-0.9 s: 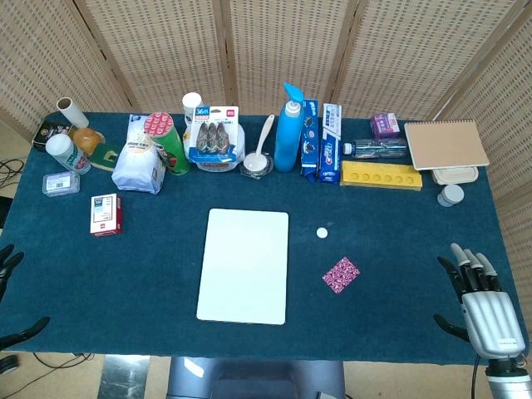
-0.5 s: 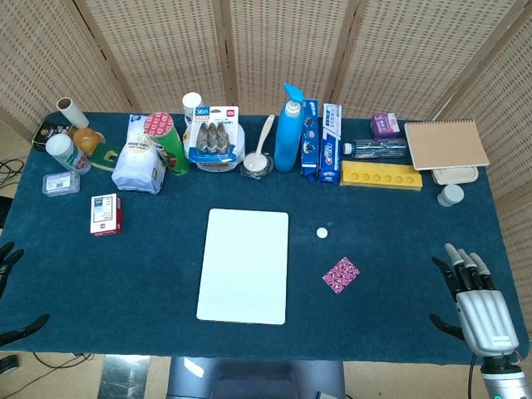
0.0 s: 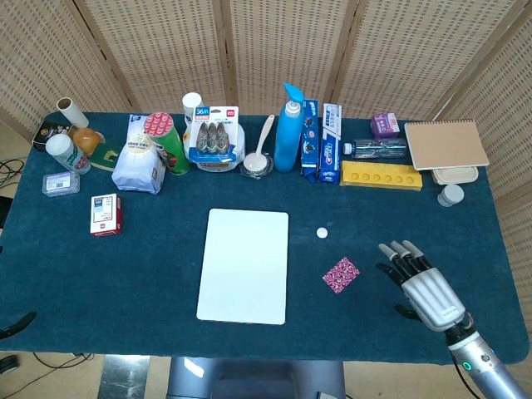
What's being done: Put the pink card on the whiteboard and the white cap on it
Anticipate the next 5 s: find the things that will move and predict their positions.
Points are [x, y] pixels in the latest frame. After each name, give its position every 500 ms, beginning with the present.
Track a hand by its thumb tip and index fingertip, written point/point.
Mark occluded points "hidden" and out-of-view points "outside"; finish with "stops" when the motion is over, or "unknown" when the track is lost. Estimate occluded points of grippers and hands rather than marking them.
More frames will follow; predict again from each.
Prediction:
pink patterned card: [341, 275] [341, 275] [341, 275] [341, 275] [343, 278] [344, 281] [339, 282] [300, 277] [262, 268] [259, 263] [259, 262]
left robot hand: [35, 313]/[1, 249] [38, 313]/[7, 247] [42, 311]/[12, 245] [45, 311]/[17, 245] [47, 311]/[19, 245] [45, 312]/[17, 246] [44, 312]/[15, 246] [45, 313]/[17, 247] [44, 315]/[18, 248] [44, 317]/[17, 249] [48, 317]/[24, 251]
right robot hand: [396, 307]/[378, 265] [359, 302]/[333, 264] [356, 293]/[328, 261] [353, 290]/[327, 259] [352, 288]/[330, 261] [353, 289]/[333, 263] [348, 290]/[328, 264] [309, 285]/[292, 261] [271, 278]/[256, 255] [278, 261]/[259, 221] [316, 244]/[306, 212]

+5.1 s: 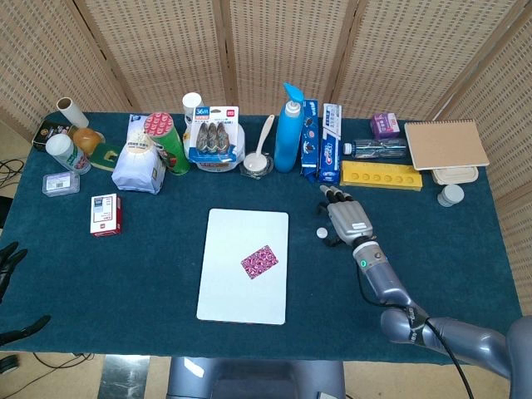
small white cap: [322, 233] [322, 233] [322, 233] [322, 233] [321, 233] [316, 235] [296, 244] [271, 259] [260, 263] stops
left robot hand: [49, 318]/[26, 251] [53, 317]/[32, 252] [56, 316]/[36, 251] [57, 316]/[38, 250] [56, 316]/[36, 250] [55, 315]/[34, 249] [54, 316]/[32, 250] [52, 317]/[30, 251] stops
right robot hand: [324, 241]/[318, 212] [322, 241]/[319, 218] [321, 240]/[319, 222] [325, 240]/[323, 225] [324, 240]/[322, 225] [319, 241]/[317, 227] [299, 251]/[296, 236] [273, 266]/[270, 251] [263, 270]/[260, 256] [262, 267]/[259, 249] [272, 262]/[260, 224]

